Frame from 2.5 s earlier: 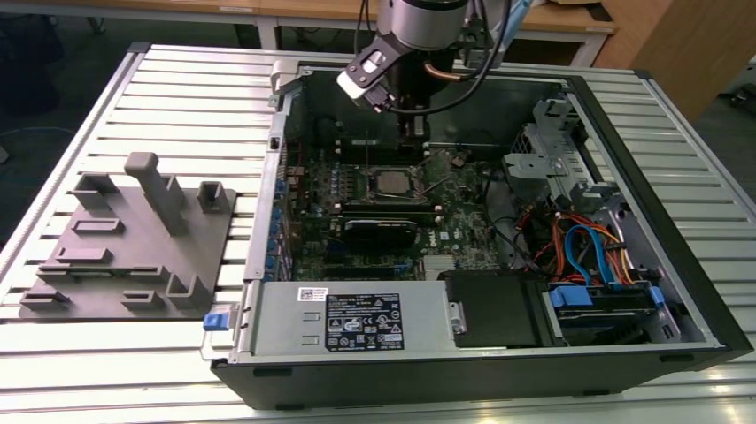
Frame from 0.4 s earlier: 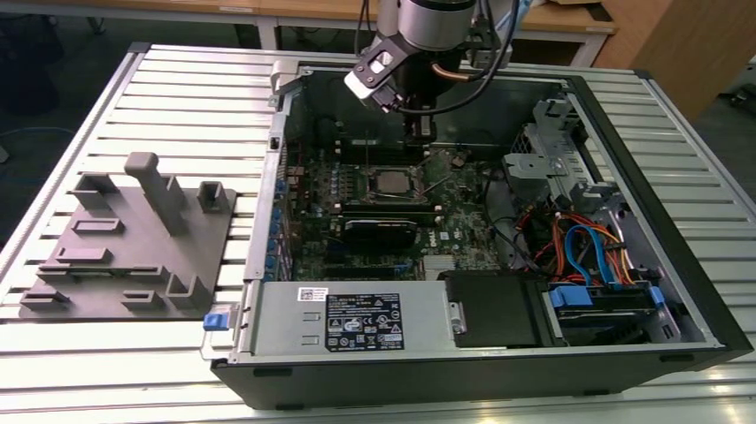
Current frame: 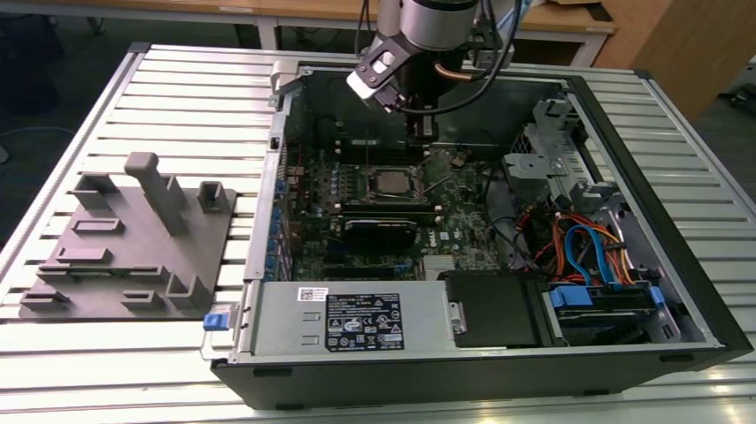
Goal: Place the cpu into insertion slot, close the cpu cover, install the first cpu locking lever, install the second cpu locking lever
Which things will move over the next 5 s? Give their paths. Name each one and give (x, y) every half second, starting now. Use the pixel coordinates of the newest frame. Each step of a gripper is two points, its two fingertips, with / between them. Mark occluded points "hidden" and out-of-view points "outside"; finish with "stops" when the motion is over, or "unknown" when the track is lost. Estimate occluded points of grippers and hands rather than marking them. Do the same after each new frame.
gripper: (410, 160)/(410, 160) (411, 160)/(411, 160) (413, 160)/(413, 160) (414, 159)/(414, 159) (416, 159)/(416, 159) (417, 158)/(417, 158) (417, 158)/(417, 158) (419, 158)/(419, 158) (421, 158)/(421, 157) (424, 157)/(424, 157) (427, 156)/(427, 156)

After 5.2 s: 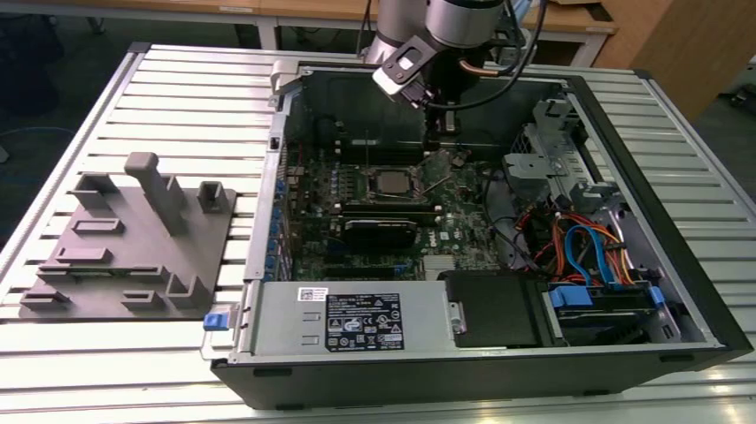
gripper: (428, 156)/(428, 156) (431, 156)/(431, 156) (433, 155)/(433, 155) (435, 155)/(435, 155) (435, 155)/(435, 155) (435, 155)/(435, 155) (437, 155)/(437, 155) (444, 155)/(444, 155) (453, 155)/(453, 155) (457, 157)/(457, 157) (459, 160)/(459, 160)

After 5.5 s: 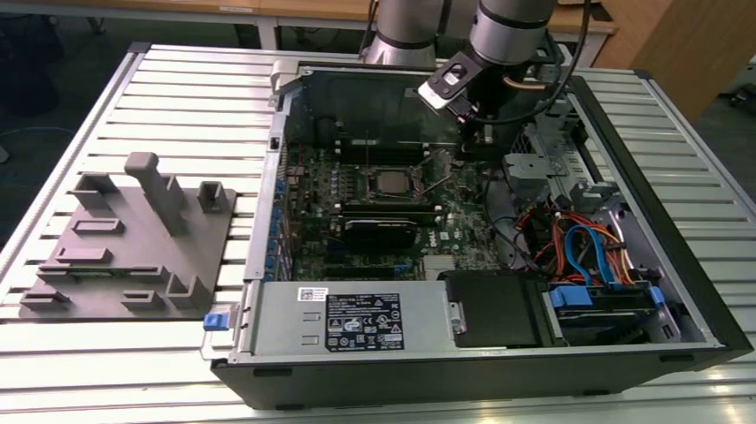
gripper: (459, 166)/(459, 166) (458, 169)/(458, 169) (453, 171)/(453, 171) (449, 172)/(449, 171) (445, 172)/(445, 172) (441, 172)/(441, 172) (438, 171)/(438, 171) stops

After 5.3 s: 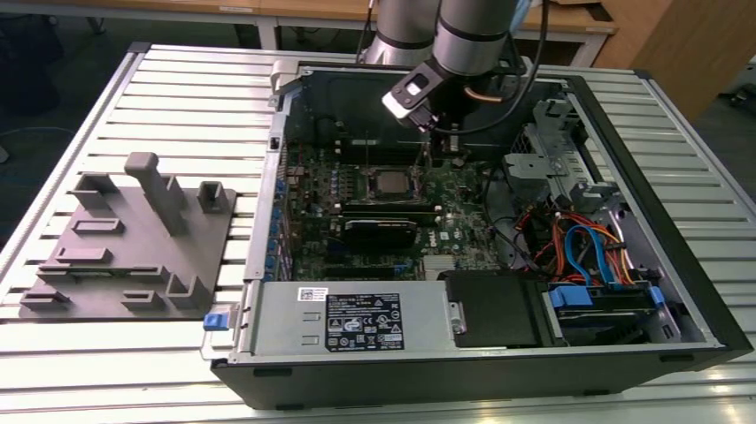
metal cpu socket cover: (421, 166) (420, 166) (419, 165) (418, 165) (413, 168) (402, 176) (393, 183) stops
gripper: (432, 172)/(432, 172) (430, 172)/(430, 172) (429, 172)/(429, 172) (427, 172)/(427, 172) (425, 172)/(425, 172) (423, 172)/(423, 172) (421, 172)/(421, 172) (420, 172)/(420, 172) stops

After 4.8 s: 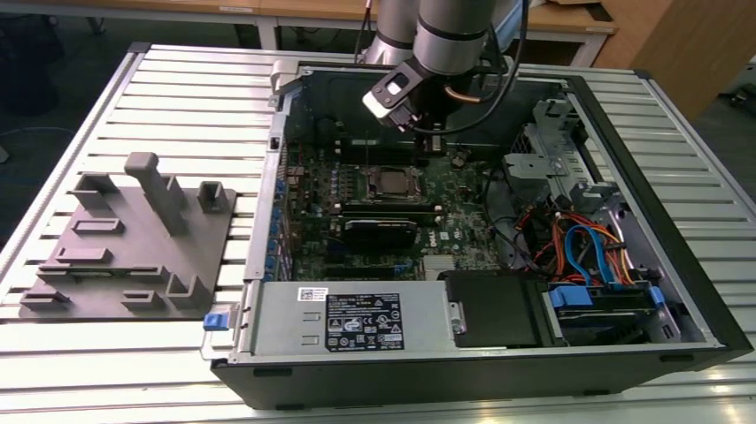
gripper: (417, 172)/(417, 172) (407, 173)/(407, 173) (398, 174)/(398, 174) (393, 176)/(393, 176) (389, 178)/(389, 178) (385, 181)/(385, 181) (380, 182)/(380, 182) (379, 183)/(379, 183) stops

